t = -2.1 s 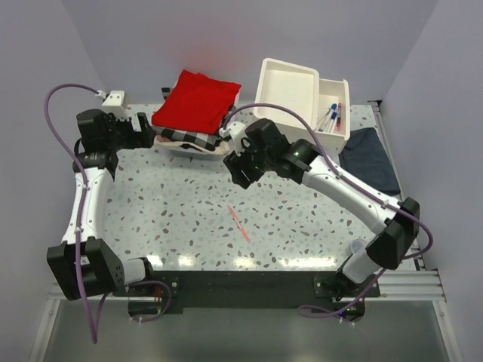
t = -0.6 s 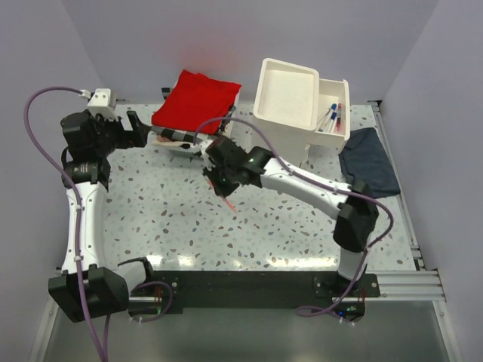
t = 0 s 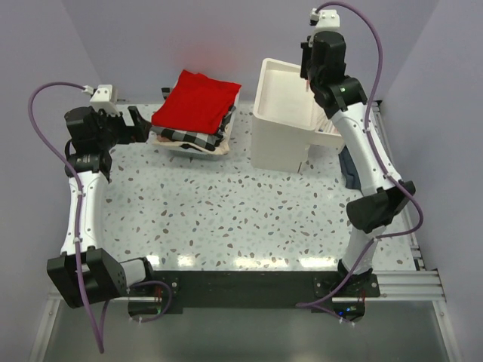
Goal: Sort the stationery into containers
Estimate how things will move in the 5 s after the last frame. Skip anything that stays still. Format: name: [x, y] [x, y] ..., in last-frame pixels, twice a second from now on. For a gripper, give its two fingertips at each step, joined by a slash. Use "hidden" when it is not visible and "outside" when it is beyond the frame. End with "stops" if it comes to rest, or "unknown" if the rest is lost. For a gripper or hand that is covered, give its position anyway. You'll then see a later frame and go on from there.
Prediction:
orange pen: [308, 80] [318, 94] [329, 108] [322, 118] [322, 118] [310, 117] [297, 116] [297, 116] hidden hidden hidden
white drawer unit: [285, 115] [285, 115] [285, 115] [285, 115] [285, 115] [274, 114] [260, 112] stops
white top drawer: [330, 114] [330, 114] [330, 114] [330, 114] [329, 114] [317, 113] [303, 112] [300, 111] [292, 109] hidden hidden
robot's left gripper: [124, 123]/[150, 123] [122, 123]/[149, 123] [123, 123]/[149, 123] [124, 124]/[150, 124] [124, 124]/[150, 124] [124, 124]/[150, 123] [170, 115]/[185, 118] [214, 100]/[216, 100] [233, 99]/[233, 100] [232, 100]/[232, 100] [209, 104]/[209, 104]
robot's right gripper: [310, 58]/[311, 58] [342, 77]/[345, 78] [346, 88]/[346, 88] [369, 105]/[369, 105] [351, 109]/[351, 109] [328, 110]/[328, 110] [323, 108]/[323, 108] [322, 109]/[322, 109] [296, 105]/[296, 105] [295, 111]/[295, 111] [306, 98]/[307, 98]

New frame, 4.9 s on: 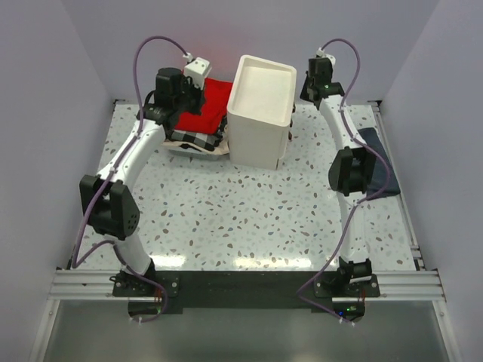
white drawer unit: [260, 112] [260, 112] [261, 112] [261, 116] [265, 115] [274, 115] [295, 121] [303, 123] [303, 124] [303, 125] [301, 119]
robot's left gripper: [206, 100]/[206, 100] [225, 132]/[225, 132] [224, 123]/[224, 124] [228, 105]/[229, 106] [228, 89]/[234, 94] [242, 83]/[249, 90] [260, 82]/[268, 92] [247, 81]/[264, 94] [193, 51]/[219, 65] [167, 76]/[196, 92] [120, 69]/[156, 82]
robot's right gripper: [307, 95]/[307, 95] [291, 86]/[294, 87] [284, 96]/[286, 97] [287, 99]/[288, 100] [296, 117]/[297, 117] [287, 155]/[288, 154] [267, 164]/[267, 163] [259, 151]/[262, 146] [266, 104]/[276, 87] [273, 123]/[281, 107] [270, 117]/[272, 113]

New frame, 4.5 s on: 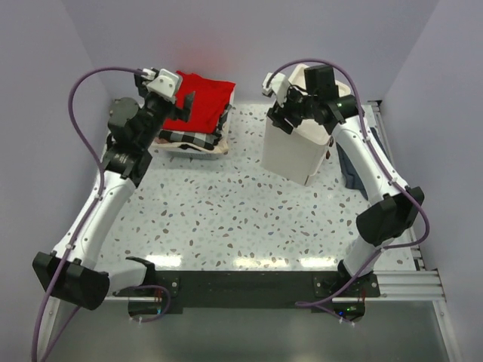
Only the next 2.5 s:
white drawer unit: [303, 125] [301, 119] [299, 113] [297, 105] stops
white top drawer: hidden hidden [315, 124] [302, 118] stops
robot's left gripper: [164, 75]/[193, 91] [118, 69]/[155, 82] [113, 77]/[150, 89] [111, 84]/[146, 95] [116, 83]/[152, 96] [105, 90]/[143, 99]
robot's right gripper: [274, 123]/[281, 107] [269, 116]/[271, 113] [258, 90]/[262, 89] [255, 68]/[259, 68] [246, 54]/[269, 52] [296, 89]/[329, 83]

